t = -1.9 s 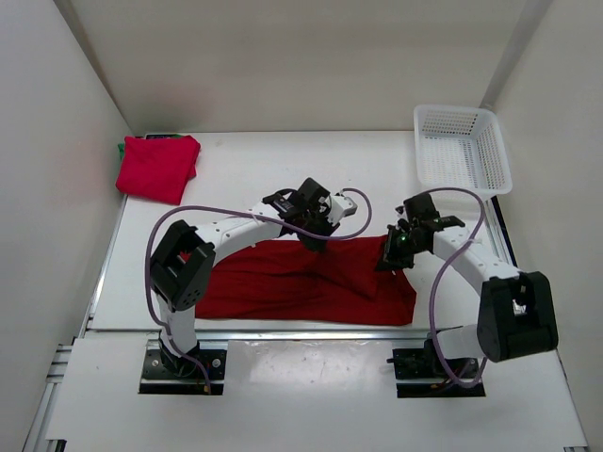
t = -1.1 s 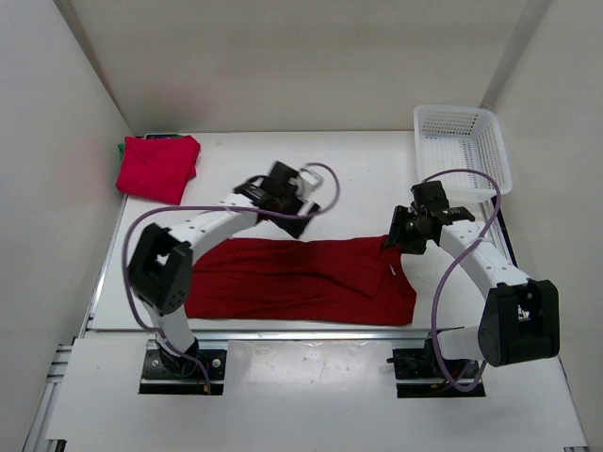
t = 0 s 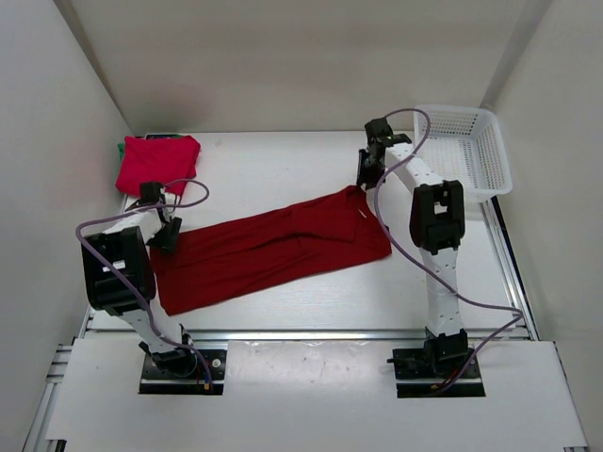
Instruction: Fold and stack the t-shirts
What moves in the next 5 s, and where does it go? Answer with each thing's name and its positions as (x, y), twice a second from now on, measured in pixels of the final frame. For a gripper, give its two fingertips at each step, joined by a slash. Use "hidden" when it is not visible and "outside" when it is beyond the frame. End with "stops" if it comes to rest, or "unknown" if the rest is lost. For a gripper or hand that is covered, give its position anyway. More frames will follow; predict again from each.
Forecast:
dark red t-shirt: (271, 249) (270, 248) (268, 248) (266, 243) (266, 233) (267, 224) (267, 224) (267, 224) (267, 224) (276, 230) (289, 237)
robot's left gripper: (140, 246)/(163, 251) (132, 248)/(159, 252) (130, 250)/(158, 254) (130, 252)/(159, 255) (152, 249)/(180, 254) (146, 256)/(176, 256) (150, 256)/(180, 258) (146, 258)/(177, 262) (147, 260)/(179, 264) (149, 263)/(180, 267) (188, 257)/(214, 272)
robot's right gripper: (359, 188)/(365, 189) (378, 199)/(389, 201) (383, 249)/(400, 257) (362, 203)/(362, 203) (347, 151)/(361, 154) (328, 228)/(348, 228) (283, 288)/(299, 291) (241, 309)/(258, 315) (239, 310)/(253, 317) (245, 312)/(245, 312) (313, 329)/(313, 329)

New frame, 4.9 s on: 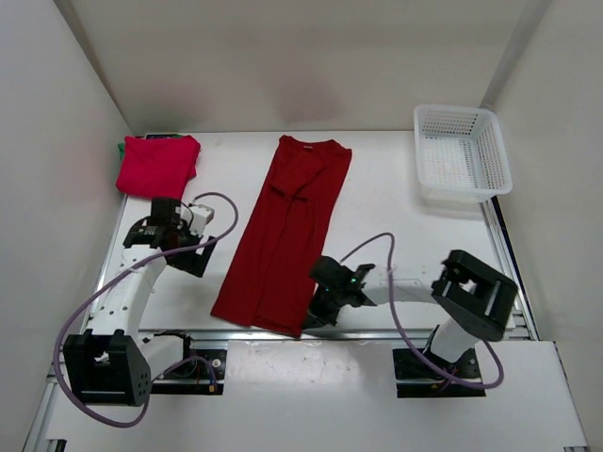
dark red t-shirt: (286, 236) (298, 242) stops
robot's left gripper: (176, 258)/(203, 270) (230, 271)/(238, 302) (246, 287)/(239, 318) (247, 303)/(235, 327) (259, 312)/(242, 328) (253, 310)/(237, 323) (252, 316)/(235, 328) (247, 314)/(231, 324) (258, 319)/(246, 326) (252, 324)/(252, 324) (256, 321)/(256, 321)
robot's right gripper: (302, 326)/(302, 326) (337, 326)/(346, 332) (339, 322)/(348, 328) (347, 321)/(355, 328) (348, 321)/(356, 328) (347, 320)/(355, 327) (344, 317)/(352, 323) (341, 312)/(349, 319) (335, 311)/(343, 317) (331, 324)/(341, 330) (332, 333)/(332, 333)

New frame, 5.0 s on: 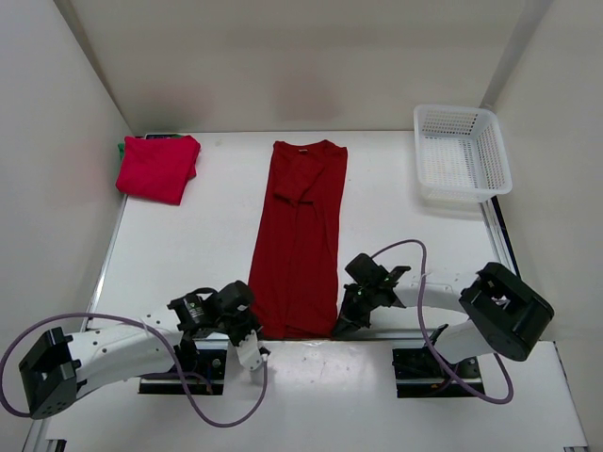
dark red t-shirt: (298, 242) (301, 220) (303, 208) (305, 200) (304, 197) (302, 197) (302, 197) (302, 197) (304, 205) (306, 215) (308, 235)
robot's left gripper: (256, 320)/(256, 320) (268, 283)/(268, 283) (275, 221)/(275, 221) (275, 205)/(275, 205) (272, 201)/(272, 201) (257, 186)/(269, 197) (248, 202)/(262, 219) (248, 234)/(264, 243) (258, 246)/(268, 249) (264, 257)/(264, 257) (247, 291)/(252, 297)
robot's right gripper: (332, 332)/(332, 332) (337, 283)/(337, 283) (339, 230)/(339, 230) (337, 207)/(337, 207) (340, 193)/(344, 197) (341, 191)/(341, 191) (347, 221)/(357, 226) (337, 242)/(349, 249) (332, 248)/(336, 251) (339, 257)/(339, 257) (346, 321)/(362, 322)

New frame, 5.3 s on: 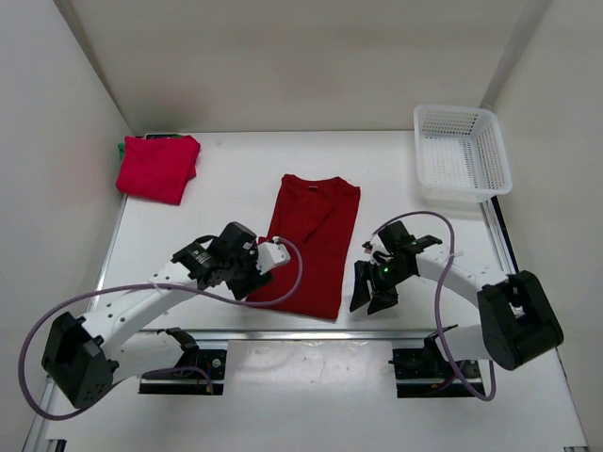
robot's left gripper: (244, 272)/(252, 290) (252, 291)/(249, 311) (254, 294)/(254, 295) (258, 296)/(257, 296) (256, 297)/(256, 297) (254, 301)/(254, 301) (254, 299)/(254, 299) stops
robot's right gripper: (350, 309)/(366, 312) (346, 301)/(362, 305) (343, 307)/(359, 307) (337, 310)/(350, 297) (330, 314)/(338, 298) (327, 315)/(335, 299) (340, 319)/(349, 300) (336, 329)/(340, 307) (334, 327)/(336, 310) (333, 326)/(335, 309) (324, 311)/(326, 293)

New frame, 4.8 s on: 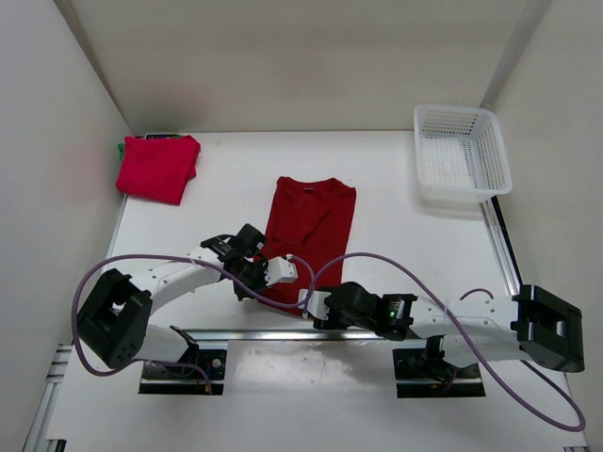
dark red t-shirt: (305, 247) (305, 247) (305, 247) (305, 244) (307, 235) (308, 218) (311, 200) (320, 193) (327, 188) stops
robot's left gripper: (255, 296)/(255, 296) (255, 295)/(255, 296) (256, 295)/(256, 295) (255, 294)/(255, 294) (259, 271)/(259, 271) (269, 216)/(269, 216) (277, 173)/(277, 173) (302, 153)/(302, 153) (307, 153)/(311, 155) (288, 145)/(309, 158) (279, 170)/(298, 180)
robot's right gripper: (324, 313)/(327, 295) (325, 320)/(326, 301) (328, 320)/(329, 303) (327, 311)/(327, 311) (328, 292)/(328, 292) (336, 240)/(336, 240) (342, 198)/(342, 198) (355, 185)/(355, 185) (366, 173)/(366, 172) (367, 161)/(379, 159) (357, 188)/(368, 190)

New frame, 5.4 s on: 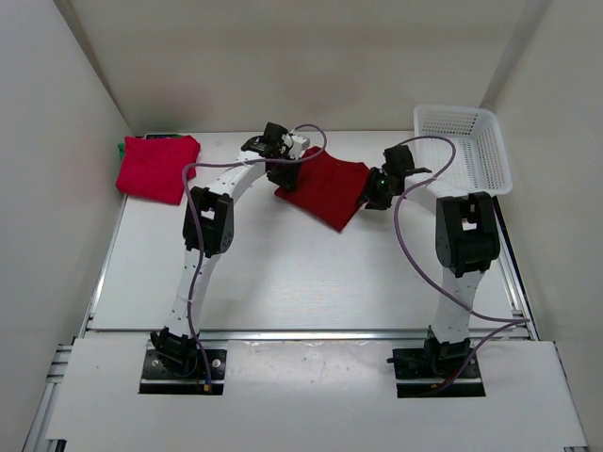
dark red t-shirt: (326, 188) (314, 207) (309, 214) (308, 215) (304, 210) (303, 209) (303, 209) (303, 209) (293, 206) (272, 198) (250, 191)
robot's left gripper: (287, 187)/(294, 190) (275, 223)/(283, 226) (255, 200)/(275, 206) (265, 197)/(278, 201) (270, 184)/(273, 185) (250, 179)/(274, 186) (253, 205)/(276, 207) (259, 214)/(281, 213) (282, 217)/(286, 216) (276, 212)/(276, 212) (224, 186)/(225, 186)
robot's right gripper: (356, 203)/(365, 206) (355, 223)/(362, 226) (350, 233)/(361, 237) (347, 238)/(359, 244) (353, 244)/(353, 244) (351, 244)/(351, 244) (351, 213)/(353, 214) (349, 213)/(352, 214) (344, 214)/(347, 216) (353, 212)/(357, 213) (375, 195)/(379, 196)

